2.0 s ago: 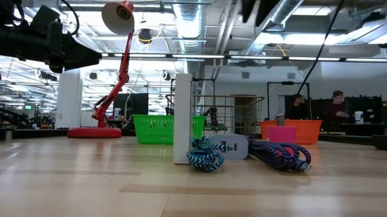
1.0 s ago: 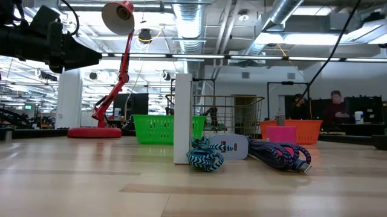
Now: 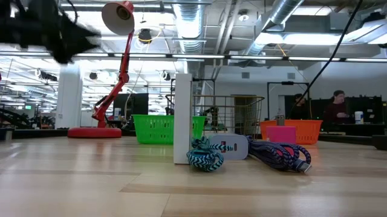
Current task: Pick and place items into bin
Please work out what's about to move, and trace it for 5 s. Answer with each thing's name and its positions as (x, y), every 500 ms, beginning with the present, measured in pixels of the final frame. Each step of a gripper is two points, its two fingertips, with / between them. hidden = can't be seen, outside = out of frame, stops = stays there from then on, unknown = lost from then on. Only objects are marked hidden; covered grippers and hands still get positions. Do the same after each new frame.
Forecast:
robot's left gripper: (101, 38)/(100, 28) (85, 53)/(77, 39) (15, 125)/outside (11, 111)/outside (46, 108)/(3, 107) (37, 91)/outside outside (42, 83)/outside (10, 130)/outside outside outside

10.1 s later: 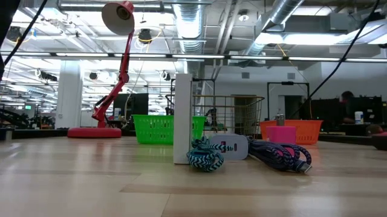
robot's left gripper: outside (204, 24)/(182, 26) (207, 26)/(186, 27) (211, 24)/(194, 22) (211, 24)/(194, 23) (211, 24)/(194, 23) (209, 26)/(188, 28) (214, 48)/(193, 52) (208, 48)/(184, 52) (205, 67)/(177, 69) (205, 70)/(174, 71)

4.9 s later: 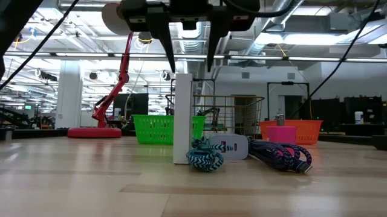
robot's left gripper: (206, 71)/(175, 72) (205, 73)/(173, 75) (206, 89)/(173, 91) (204, 89)/(171, 90) (208, 88)/(174, 90) (206, 88)/(175, 90) (196, 89)/(176, 90) (187, 105)/(178, 105) (187, 108)/(181, 108) (193, 114)/(181, 114) (193, 112)/(181, 112)

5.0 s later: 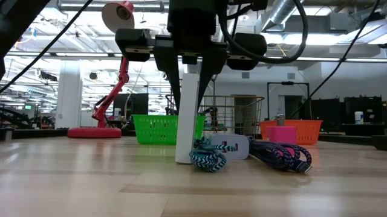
white flat box: (187, 119) (179, 90) (175, 56) (183, 13) hidden hidden (204, 60) stops
robot's left gripper: (193, 112)/(181, 112) (190, 108)/(178, 108) (170, 59)/(167, 59) outside outside (202, 20)/(201, 20) (204, 56)/(203, 56) stops

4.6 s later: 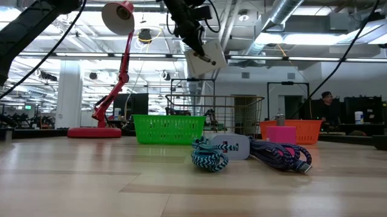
white flat box: (206, 58) (204, 59) (206, 84) (210, 122) stops
robot's left gripper: (205, 54)/(204, 55) (204, 55)/(204, 55) (203, 55)/(203, 55) (199, 57)/(199, 57) (177, 51)/(177, 52) outside outside outside stops
robot's right gripper: outside outside outside outside outside outside outside outside outside outside (252, 18)/(250, 26)

